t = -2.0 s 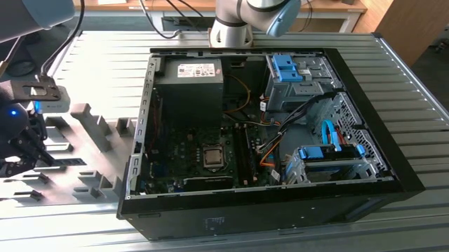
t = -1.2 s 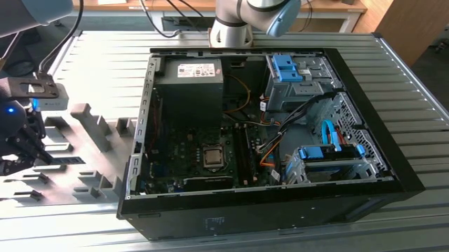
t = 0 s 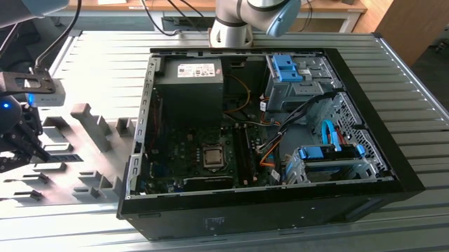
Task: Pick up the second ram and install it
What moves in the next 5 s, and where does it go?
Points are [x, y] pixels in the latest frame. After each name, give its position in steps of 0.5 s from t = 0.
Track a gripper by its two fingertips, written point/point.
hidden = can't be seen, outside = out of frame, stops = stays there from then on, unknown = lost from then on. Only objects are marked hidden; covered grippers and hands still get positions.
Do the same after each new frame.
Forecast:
RAM stick: [46, 159] [44, 158] [44, 157] [42, 156] [41, 155] [38, 153] [36, 151] [34, 149] [32, 148] stops
gripper: [49, 165]/[48, 167] [47, 164]/[46, 166] [46, 163]/[45, 165] [45, 163]/[45, 165] [44, 162]/[43, 163] [42, 160]/[41, 162] [39, 158]/[38, 160] [37, 156]/[36, 158] [35, 154]/[34, 156] stops

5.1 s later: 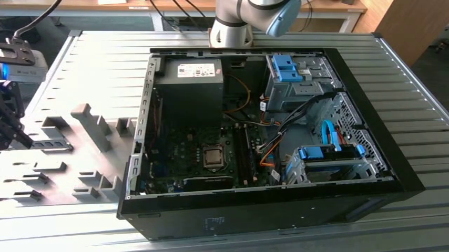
RAM stick: [29, 146] [28, 144] [26, 142] [24, 141] [23, 139] [21, 138] [20, 137] [19, 136] [17, 134] [15, 133] [14, 132]
gripper: [31, 152]/[31, 154] [30, 151]/[29, 153] [28, 149]/[27, 151] [27, 148]/[26, 150] [25, 147]/[24, 149] [24, 146]/[23, 148] [22, 145]/[21, 147] [21, 143]/[20, 145] [19, 142]/[18, 144] [17, 141]/[16, 143] [16, 140]/[15, 142]

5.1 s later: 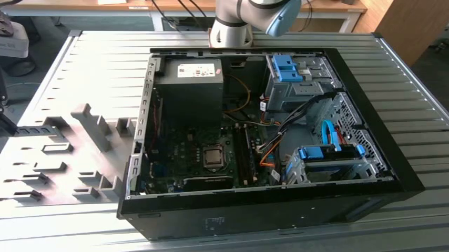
RAM stick: [13, 132] [12, 131] [10, 129] [8, 127] [5, 123] [3, 120] [0, 117] [4, 117] [7, 116] [11, 116] [22, 116]
gripper: [16, 139]/[14, 142] [14, 138]/[13, 140] [12, 137]/[11, 139] [9, 135]/[8, 137] [6, 132]/[4, 134] [2, 129]/[1, 131] outside outside outside [11, 125]/[10, 127] [23, 124]/[22, 126]

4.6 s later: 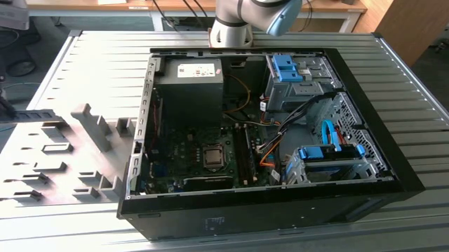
RAM stick: [12, 116] [25, 115] [36, 115] [46, 115] [55, 115] [64, 114] [73, 114] [83, 114] [94, 113] [105, 113] [117, 113]
gripper: [14, 125]/[12, 127] [25, 124]/[24, 126] [38, 123]/[37, 125] [48, 122]/[47, 124] [59, 121]/[58, 124] [68, 121]/[67, 123] [77, 120]/[76, 122] [85, 120]/[85, 122] [96, 119]/[96, 121] [110, 118]/[110, 120] [122, 117]/[121, 119]

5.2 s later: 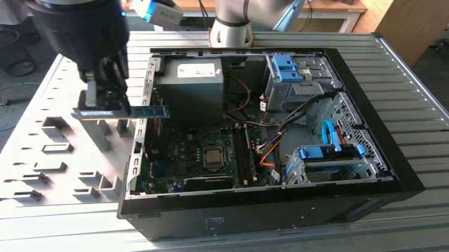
RAM stick: [121, 113] [132, 112] [144, 112] [155, 112] [164, 111] [173, 111] [183, 111] [195, 112] [205, 114] [212, 117] [217, 120]
gripper: [127, 117]/[126, 119] [138, 116]/[137, 118] [149, 116]/[148, 118] [159, 115]/[159, 117] [169, 114]/[168, 116] [177, 114]/[177, 116] [187, 114]/[187, 115] [199, 113]/[199, 115] [210, 115]/[210, 117] [218, 118]/[218, 120] [222, 121]/[222, 123]

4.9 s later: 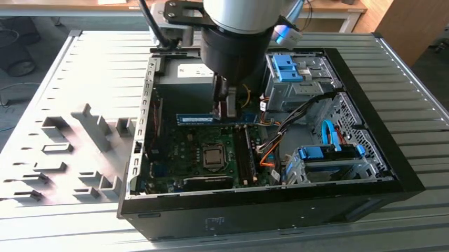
RAM stick: [216, 119] [220, 122] [223, 125] [225, 128] [228, 130] [229, 132] [230, 132] [230, 132] [230, 131] stops
gripper: [221, 120]/[221, 122] [225, 123]/[226, 125] [227, 126]/[227, 128] [230, 129]/[230, 131] [232, 131]/[233, 133] [234, 133]/[234, 135] [234, 133]/[234, 135] [234, 133]/[234, 135] [234, 133]/[234, 135] [234, 129]/[234, 131] [234, 127]/[234, 128]

